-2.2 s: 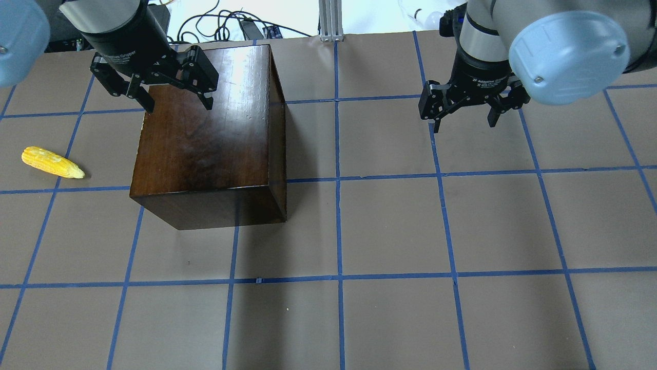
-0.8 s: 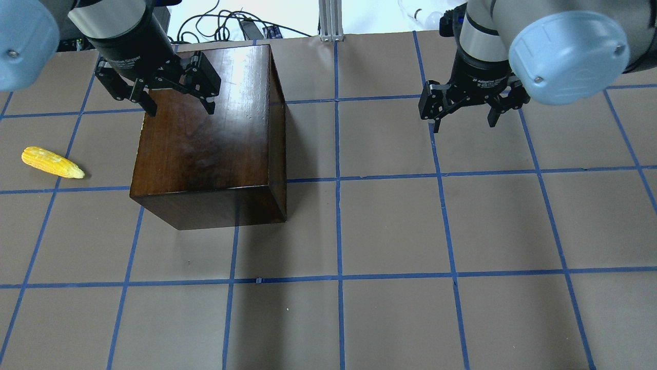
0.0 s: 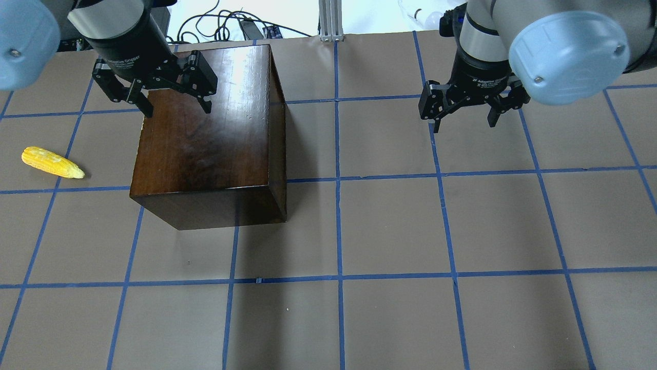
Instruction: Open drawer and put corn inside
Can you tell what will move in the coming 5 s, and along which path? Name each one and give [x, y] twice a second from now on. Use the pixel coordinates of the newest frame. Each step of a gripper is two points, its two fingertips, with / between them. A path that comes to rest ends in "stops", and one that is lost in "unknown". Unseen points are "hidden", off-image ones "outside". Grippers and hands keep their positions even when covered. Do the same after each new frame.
robot's left gripper: [154, 113]/[207, 109] [124, 111]/[175, 104] [88, 116]/[134, 110] [84, 122]/[123, 117] [90, 130]/[125, 122] [101, 138]/[133, 129] [109, 139]/[139, 128] [113, 140]/[142, 132] [118, 141]/[146, 132] [121, 143]/[148, 133] [122, 145]/[150, 134]

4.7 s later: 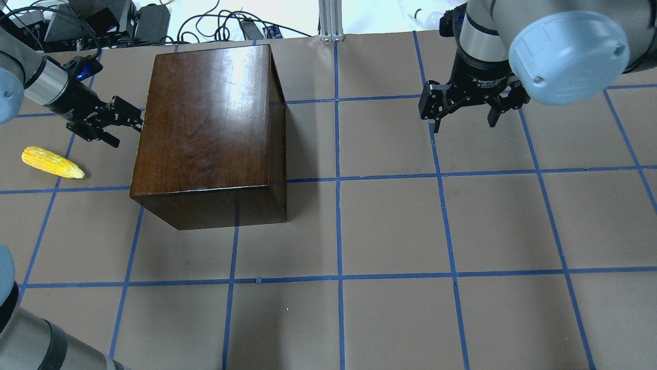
wooden drawer with white handle: hidden hidden hidden [182, 136] [172, 137] [163, 137] [155, 138] [148, 138] [142, 139] [137, 140] [133, 141]
robot's left gripper: [121, 144]/[149, 133] [124, 147]/[151, 135] [125, 147]/[152, 136] [122, 148]/[149, 137] [111, 149]/[138, 138] [104, 149]/[132, 137] [94, 150]/[121, 139] [88, 151]/[116, 140] [81, 152]/[110, 142] [75, 151]/[105, 142] [68, 151]/[99, 142]

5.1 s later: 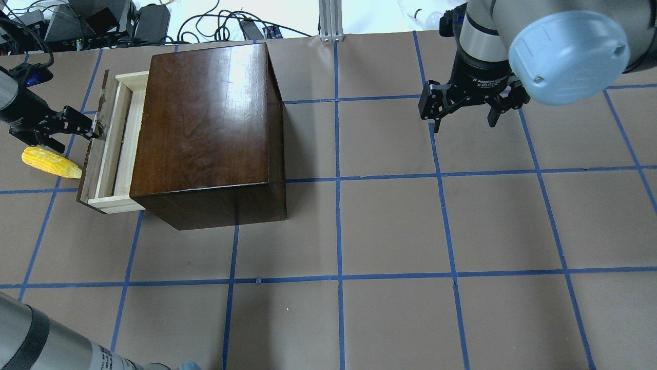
robot's left gripper: [66, 150]/[98, 142] [60, 147]/[93, 139] [45, 137]/[79, 130] [28, 143]/[60, 146] [31, 145]/[52, 160] [32, 146]/[40, 171] [31, 145]/[30, 174] [40, 144]/[35, 174] [55, 143]/[48, 174] [51, 148]/[45, 178] [52, 151]/[48, 178]

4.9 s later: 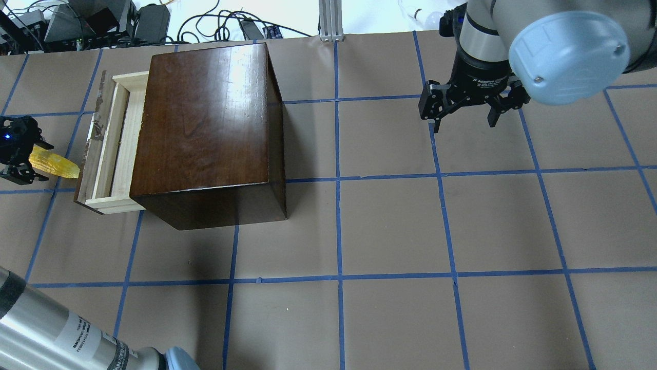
yellow corn cob: [52, 162] [54, 163] [52, 157] [45, 146] [32, 122] [41, 97] [66, 90] [87, 101] [104, 115] [106, 126] [114, 138]
robot's left gripper: [51, 149]/[46, 179] [56, 159]/[55, 173] [54, 159]/[54, 169] [38, 146]/[39, 155] [22, 124]/[26, 132] [34, 100]/[42, 106] [64, 96]/[74, 99] [84, 109]/[96, 109] [104, 121]/[116, 120] [107, 131]/[119, 129] [105, 139]/[119, 137]

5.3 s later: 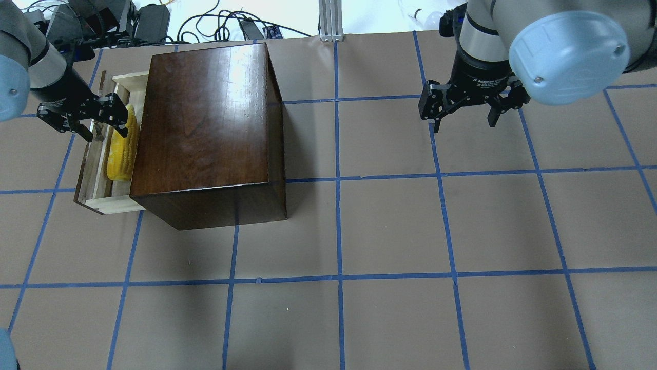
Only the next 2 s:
robot's left gripper: [97, 139]/[124, 135] [84, 135]/[126, 130] [84, 120]/[129, 115] [134, 100]/[183, 99] [156, 104]/[209, 105]

